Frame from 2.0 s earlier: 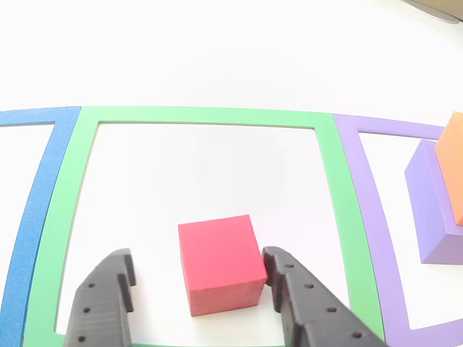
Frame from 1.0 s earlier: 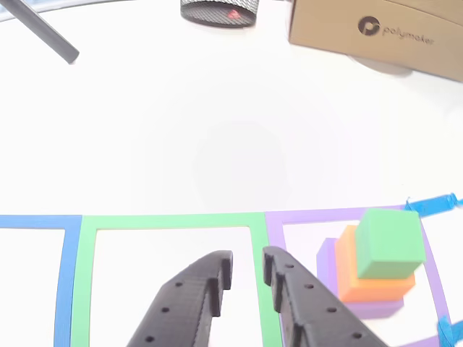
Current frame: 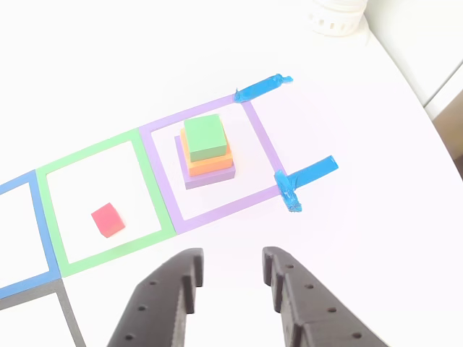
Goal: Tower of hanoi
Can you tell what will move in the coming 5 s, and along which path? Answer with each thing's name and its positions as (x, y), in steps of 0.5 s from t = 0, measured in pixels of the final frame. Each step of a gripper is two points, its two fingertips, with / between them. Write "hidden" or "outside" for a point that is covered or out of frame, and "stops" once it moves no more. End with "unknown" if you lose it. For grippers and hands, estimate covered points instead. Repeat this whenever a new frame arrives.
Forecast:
red cube: (108, 220) (68, 315) hidden hidden hidden hidden hidden hidden hidden hidden (246, 215)
green cube: (205, 137) (180, 192) (164, 251) (171, 275) (190, 275) (209, 275) (216, 275) stops
orange block: (206, 149) (184, 205) (170, 268) (177, 297) (195, 304) (213, 310) (234, 322) (258, 336) (278, 328) (288, 232) (346, 201)
black two-finger gripper: (199, 249)/(268, 249) (93, 256)/(268, 249) (53, 260)/(268, 249) (55, 260)/(268, 249) (69, 257)/(268, 249) (83, 255)/(269, 249) (105, 252)/(270, 249) (133, 250)/(271, 248) (155, 249)/(271, 248) stops

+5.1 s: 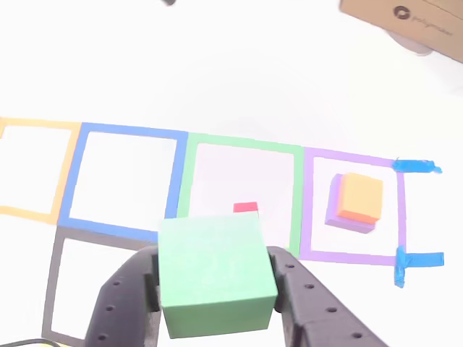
red cube: (246, 215) (318, 258) (365, 304) hidden hidden hidden hidden hidden hidden (263, 230) (203, 183)
green cube: (217, 275) (217, 275) (217, 275) (217, 275) (217, 275) (216, 274) (218, 288) (226, 324) (190, 319) (114, 199) (80, 179)
orange block: (360, 198) hidden hidden hidden hidden hidden hidden hidden hidden (401, 207) (324, 146)
black two-finger gripper: (155, 249)/(271, 248) (155, 249)/(271, 248) (155, 249)/(271, 248) (155, 249)/(271, 248) (155, 249)/(271, 248) (154, 249)/(271, 248) (147, 249)/(270, 248) (130, 249)/(268, 249) (194, 249)/(268, 249) (228, 252)/(268, 249) (218, 251)/(268, 249)

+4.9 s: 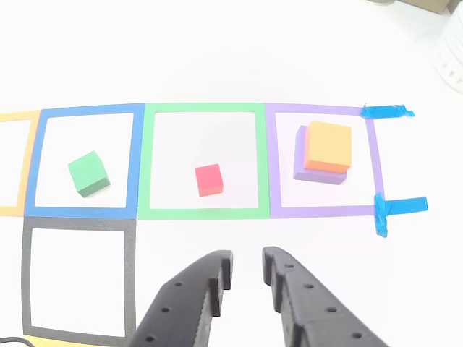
red cube: (209, 180) (176, 204) (143, 265) (150, 291) (148, 299) (174, 293) (196, 287) (197, 277) (208, 270) (221, 265) (229, 262)
green cube: (89, 174) (46, 208) (0, 273) hidden hidden hidden hidden hidden hidden hidden hidden
orange block: (328, 147) (318, 149) (341, 179) (374, 200) (404, 197) (437, 193) (462, 188) (462, 177) (462, 173) (462, 171) (462, 186)
black two-finger gripper: (228, 252)/(268, 249) (169, 250)/(268, 249) (71, 256)/(268, 249) (56, 259)/(268, 249) (56, 259)/(268, 249) (58, 258)/(268, 249) (61, 258)/(268, 249) (70, 256)/(268, 249) (119, 252)/(269, 249) (160, 250)/(270, 249) (184, 249)/(271, 249)

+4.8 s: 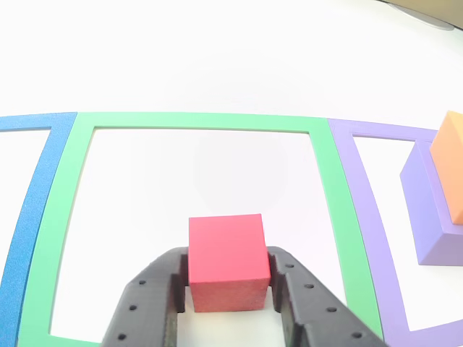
green cube: hidden hidden (18, 285) (110, 269) (172, 227) (180, 233) (187, 282) (206, 317) (209, 305) (212, 288) (214, 277)
orange block: (462, 169) (462, 211) (449, 252) (403, 271) (411, 258) (425, 254) hidden hidden hidden hidden hidden

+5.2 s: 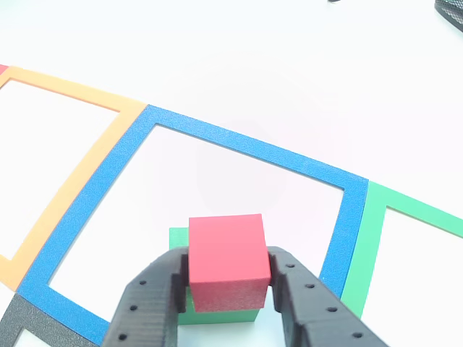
red cube: (229, 262) (229, 263) (228, 270) (218, 287) (174, 270) (107, 251) (52, 240) hidden hidden hidden hidden
green cube: (215, 275) (215, 274) (214, 278) (206, 293) (169, 274) (108, 253) (56, 243) hidden hidden hidden hidden
orange block: hidden hidden hidden hidden (462, 311) (375, 254) (277, 191) (235, 190) (210, 217) (188, 240) (174, 245)
black two-finger gripper: (184, 249)/(271, 249) (180, 249)/(271, 249) (153, 249)/(270, 249) (140, 250)/(268, 249) (203, 251)/(268, 249) (228, 252)/(268, 249) (228, 252)/(268, 249) (190, 252)/(268, 249) (128, 254)/(268, 249) (75, 256)/(268, 249) (59, 259)/(268, 249)

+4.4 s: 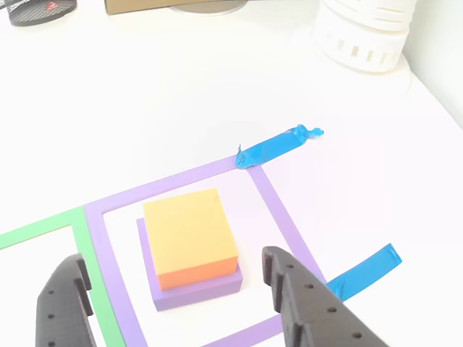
red cube: hidden hidden hidden hidden hidden hidden hidden hidden (1, 320) (25, 271) (56, 209)
green cube: hidden hidden hidden hidden hidden hidden hidden hidden (8, 319) (31, 272) (61, 213)
orange block: (190, 239) (177, 244) (164, 249) (156, 263) (167, 276) (186, 269) (194, 267) (203, 265) stops
black two-finger gripper: (78, 255)/(268, 249) (63, 259)/(268, 249) (47, 262)/(268, 249) (35, 264)/(268, 249) (32, 265)/(268, 249) (49, 263)/(268, 249) (87, 256)/(270, 248) (125, 250)/(271, 248) stops

